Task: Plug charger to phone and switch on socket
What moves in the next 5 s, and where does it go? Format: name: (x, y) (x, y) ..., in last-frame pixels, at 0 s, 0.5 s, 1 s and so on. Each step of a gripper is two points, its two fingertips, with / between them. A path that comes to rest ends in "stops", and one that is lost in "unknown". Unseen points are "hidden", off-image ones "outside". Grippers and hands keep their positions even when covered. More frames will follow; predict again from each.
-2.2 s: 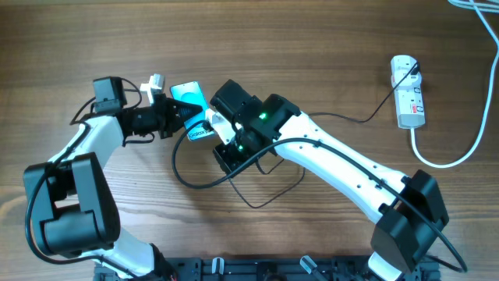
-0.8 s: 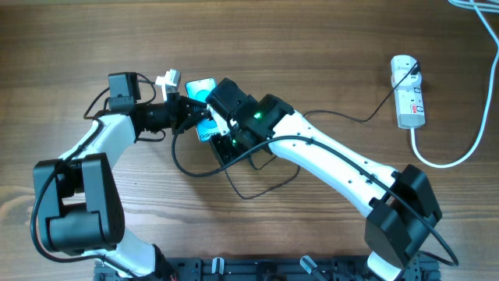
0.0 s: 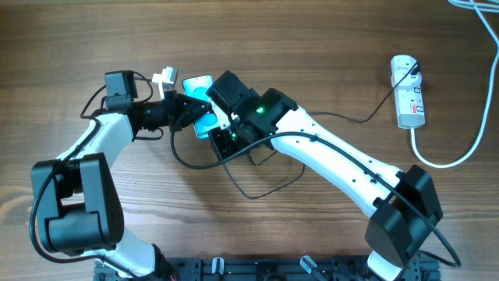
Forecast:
blue-screen Galaxy phone: (203, 107) (204, 110) (207, 112) (208, 113) (209, 115) (210, 115) (209, 113) (206, 111) (207, 111) (212, 116) (218, 121)
robot's right gripper: (219, 150)/(219, 150) (208, 126)/(220, 123) (208, 161)/(231, 154) (208, 160)/(223, 156) (211, 161)/(225, 158) (215, 163)/(223, 161) (219, 160)/(219, 160) (215, 156)/(216, 156) (200, 143)/(236, 137) (213, 123)/(228, 123) (252, 98)/(277, 106)

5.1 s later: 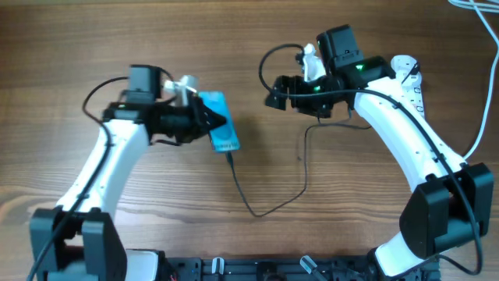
blue-screen Galaxy phone: (219, 122) (225, 139) (222, 137) (220, 137) (235, 133) (244, 131) stops
black charger cable: (306, 155) (310, 158) (309, 158) (308, 158) (313, 157) stops
robot's left gripper: (223, 122)/(224, 122) (227, 137)/(228, 137) (220, 139)/(227, 136) (216, 140)/(226, 137) (223, 136)/(231, 133) (242, 134)/(248, 132) (241, 134)/(252, 129) (240, 133)/(258, 125) (236, 133)/(259, 123) (229, 132)/(255, 122) (232, 131)/(256, 120)
robot's right gripper: (267, 102)/(297, 109) (286, 91)/(321, 94) stops

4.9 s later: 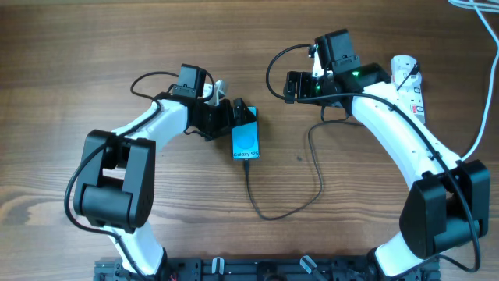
robot's left gripper: (230, 131)/(255, 120) (237, 130)/(257, 117) (161, 107)/(176, 86) (148, 111)/(167, 89) stops
robot's right gripper: (285, 91)/(321, 94) (286, 91)/(321, 94) (286, 91)/(321, 94) (339, 17)/(383, 33) (472, 59)/outside (437, 106)/(462, 132) (422, 90)/(446, 114) (419, 90)/(443, 115) (416, 91)/(440, 116) (414, 97)/(440, 122) (421, 87)/(452, 107)

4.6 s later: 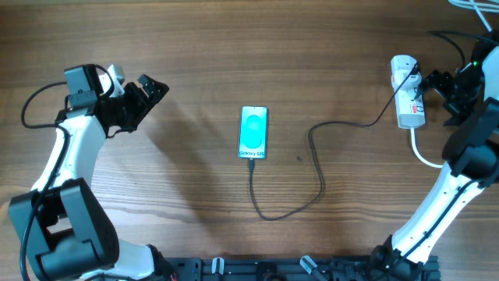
robot's left gripper: (147, 111)/(167, 89) (148, 111)/(167, 89) (147, 111)/(167, 89) (147, 111)/(167, 89) (144, 88)/(174, 74) (163, 153)/(192, 145) (148, 164)/(180, 156) (131, 148)/(174, 150) stops
robot's right gripper: (417, 100)/(444, 124) (424, 88)/(457, 107) (441, 58)/(477, 71) (452, 38)/(489, 50) (452, 38)/(489, 50) (452, 38)/(489, 50) (452, 38)/(489, 50) (452, 38)/(489, 50) (452, 38)/(489, 50) outside (423, 1)/outside

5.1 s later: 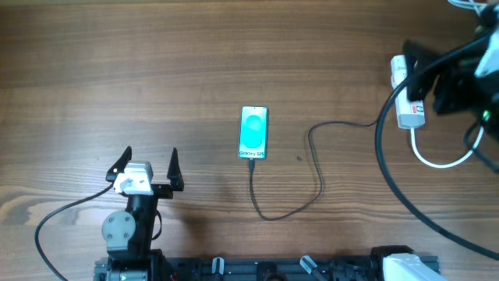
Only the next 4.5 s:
robot's right gripper: (406, 42)/(475, 29) (355, 126)/(402, 111) (335, 135)/(376, 121) (355, 146)/(400, 140) stops

